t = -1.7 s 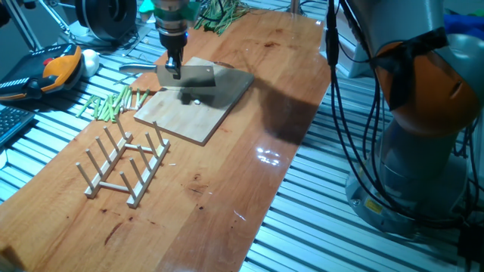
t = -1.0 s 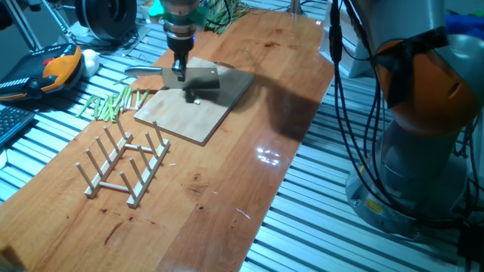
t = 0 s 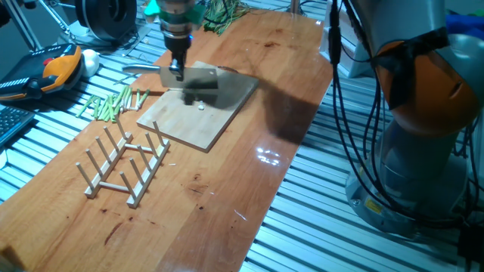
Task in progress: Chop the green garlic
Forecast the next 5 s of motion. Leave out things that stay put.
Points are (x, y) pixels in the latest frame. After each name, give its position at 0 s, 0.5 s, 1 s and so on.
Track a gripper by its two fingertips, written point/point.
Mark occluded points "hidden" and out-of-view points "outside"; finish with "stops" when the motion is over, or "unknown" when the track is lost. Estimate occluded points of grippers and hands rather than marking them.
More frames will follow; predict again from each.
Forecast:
steel cleaver: (181, 76) (185, 78) (190, 79) (193, 79) (188, 74) (186, 77) (187, 78) (189, 80) (187, 78) (187, 77) (192, 79)
gripper: (180, 80)/(180, 80) (177, 81)/(177, 80) (184, 82)/(184, 81) (191, 82)/(191, 81) (185, 77)/(185, 77) (183, 80)/(183, 79) (192, 83)/(192, 83) (188, 84)/(188, 83) (183, 73)/(184, 73) (183, 80)/(184, 80) (186, 84)/(186, 84)

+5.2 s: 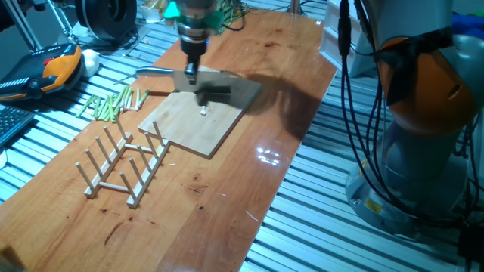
steel cleaver: (194, 80) (197, 81) (192, 76) (194, 74) (199, 78) (204, 81) (198, 79) (192, 78) stops

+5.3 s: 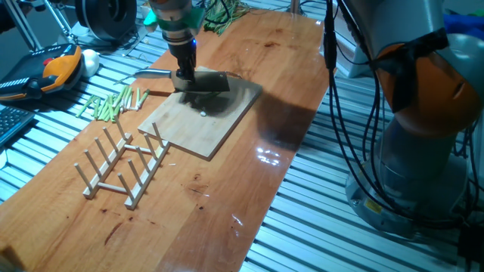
steel cleaver: (192, 80) (192, 80) (192, 80) (193, 75) (195, 71) (195, 69) (192, 67) (189, 66) (189, 65) (196, 69) (205, 76)
gripper: (190, 84)/(190, 84) (190, 84)/(191, 84) (190, 85)/(191, 84) (190, 85)/(191, 85) (192, 75)/(192, 74) (195, 73)/(195, 73) (195, 73)/(195, 73) (186, 69)/(187, 68) (185, 68)/(185, 68) (192, 69)/(193, 69) (203, 79)/(204, 79)

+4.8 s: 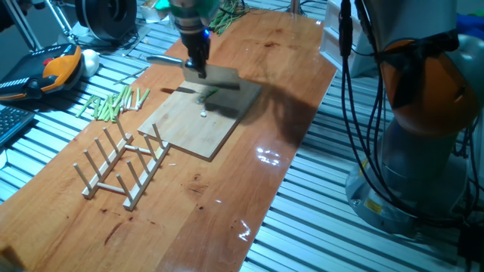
steel cleaver: (204, 75) (206, 78) (207, 81) (209, 83) (208, 84) (209, 77) (211, 76) (209, 79) (208, 77) (208, 72) (209, 73)
gripper: (201, 77)/(201, 76) (206, 81)/(206, 81) (209, 86)/(209, 85) (207, 88)/(207, 88) (205, 90)/(206, 89) (204, 80)/(204, 79) (209, 82)/(209, 82) (207, 86)/(207, 86) (203, 84)/(203, 84) (205, 78)/(205, 77) (206, 79)/(206, 78)

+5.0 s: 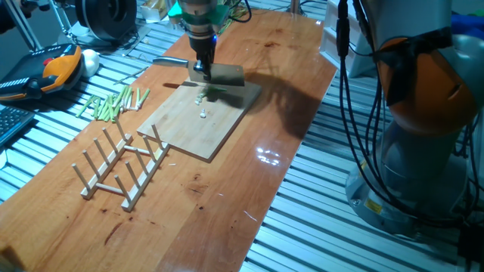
gripper: (206, 79)/(206, 78) (206, 83)/(206, 83) (207, 85)/(207, 84) (204, 78)/(204, 77) (207, 77)/(208, 77) (208, 80)/(208, 80) (206, 83)/(206, 83) (206, 84)/(206, 84) (208, 87)/(208, 87) (214, 89)/(214, 89) (211, 80)/(211, 80)

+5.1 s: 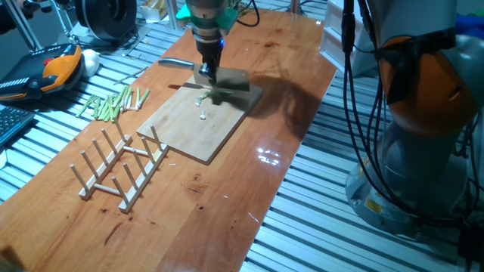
steel cleaver: (214, 76) (215, 79) (213, 79) (204, 76) (195, 74) (187, 75) (185, 77) (185, 77) (179, 75) (173, 73) (168, 70)
gripper: (211, 82)/(211, 81) (211, 85)/(211, 85) (214, 88)/(214, 87) (211, 85)/(211, 85) (196, 78)/(196, 77) (183, 82)/(183, 82) (182, 81)/(183, 81) (182, 82)/(182, 81) (182, 81)/(182, 81) (182, 82)/(182, 81) (166, 77)/(166, 77)

